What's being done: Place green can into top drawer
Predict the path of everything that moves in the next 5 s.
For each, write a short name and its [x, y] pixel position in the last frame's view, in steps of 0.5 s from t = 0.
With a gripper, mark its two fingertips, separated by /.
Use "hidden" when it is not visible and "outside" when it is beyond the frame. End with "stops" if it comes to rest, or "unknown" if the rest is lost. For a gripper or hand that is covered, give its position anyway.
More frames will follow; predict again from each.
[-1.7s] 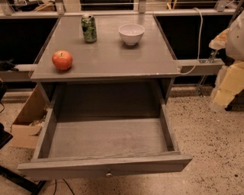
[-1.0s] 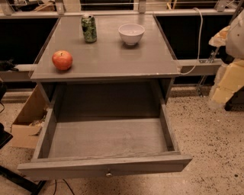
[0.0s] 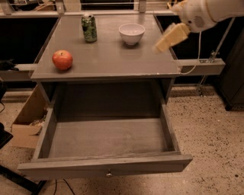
robot gripper with yellow fingers: [155, 51]/[172, 9] [144, 40]/[160, 14] [134, 36]/[151, 13] [125, 35]/[143, 10] [110, 33]/[131, 11] [93, 31]/[116, 14] [76, 28]/[99, 15] [70, 26]/[93, 15] [75, 24]/[91, 17] [80, 23]/[91, 18] [80, 23]/[90, 18]

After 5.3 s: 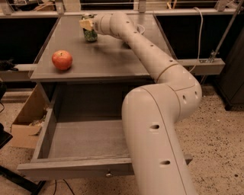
green can: [90, 28] [101, 13] [123, 0] [141, 9] [153, 22] [157, 33] [154, 35] [145, 59] [132, 92] [125, 100] [119, 108]
robot gripper with yellow fingers: [80, 23]/[90, 18] [91, 7]/[102, 5] outside [135, 5]/[149, 0] [140, 16]/[154, 9] [144, 28]/[159, 18] [141, 31]/[156, 21] [133, 56]/[145, 44] [121, 91]/[131, 77] [114, 100]/[124, 85] [107, 109]/[117, 93]

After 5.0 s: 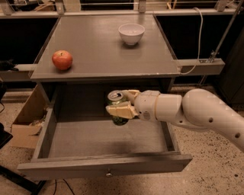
green can: [119, 108] [103, 107] [88, 112] [87, 119] [86, 122] [86, 121] [89, 126] stops
robot gripper with yellow fingers: [107, 109]/[117, 93] [93, 109]/[101, 93] [79, 115]/[87, 99] [78, 122]/[85, 107] [77, 126]/[84, 110] [78, 125]/[85, 109] [79, 139]/[93, 101] [81, 136]/[94, 98] [87, 126]/[97, 86] [95, 119]/[100, 78] [103, 112]/[103, 69]

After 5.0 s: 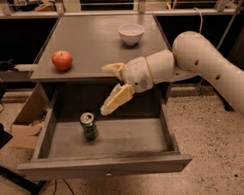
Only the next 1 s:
robot gripper with yellow fingers: [103, 112]/[103, 69] [116, 106]/[114, 61] [129, 99]/[124, 53]

